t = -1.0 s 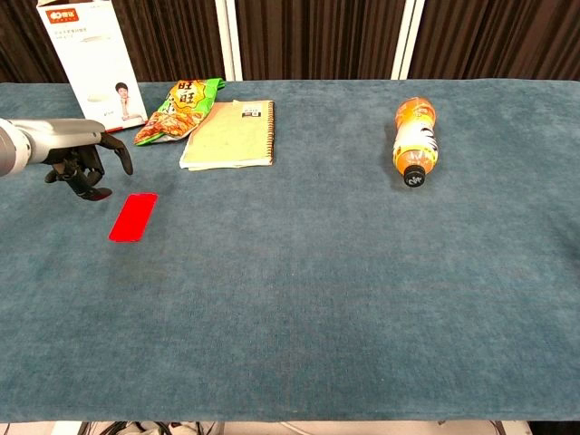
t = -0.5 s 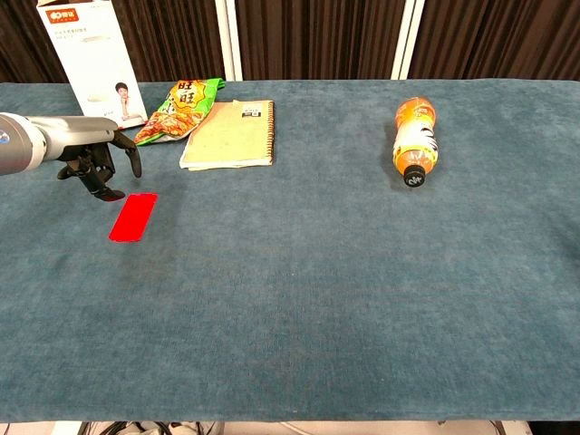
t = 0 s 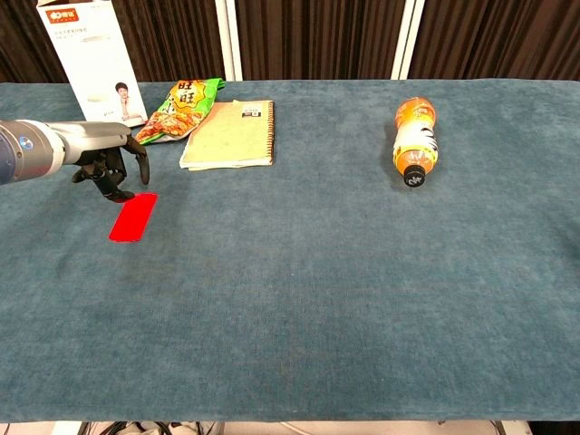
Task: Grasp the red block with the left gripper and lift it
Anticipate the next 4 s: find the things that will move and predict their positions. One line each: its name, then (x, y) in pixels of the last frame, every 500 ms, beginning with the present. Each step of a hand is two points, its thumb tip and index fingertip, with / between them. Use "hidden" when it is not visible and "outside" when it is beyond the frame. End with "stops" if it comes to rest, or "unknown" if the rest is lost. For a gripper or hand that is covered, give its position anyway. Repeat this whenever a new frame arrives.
flat red rectangular strip: (133, 217) (133, 217) (133, 217) (132, 217) (131, 217) (131, 216) (133, 202) (138, 171) (193, 116)
black robot hand: (132, 196)/(146, 183) (142, 199)/(154, 189) (144, 203)/(153, 193) (141, 205)/(149, 195) (140, 203)/(145, 194) (142, 199)/(145, 192) (139, 182)/(140, 176) (130, 147)/(131, 140) (179, 86)/(182, 76)

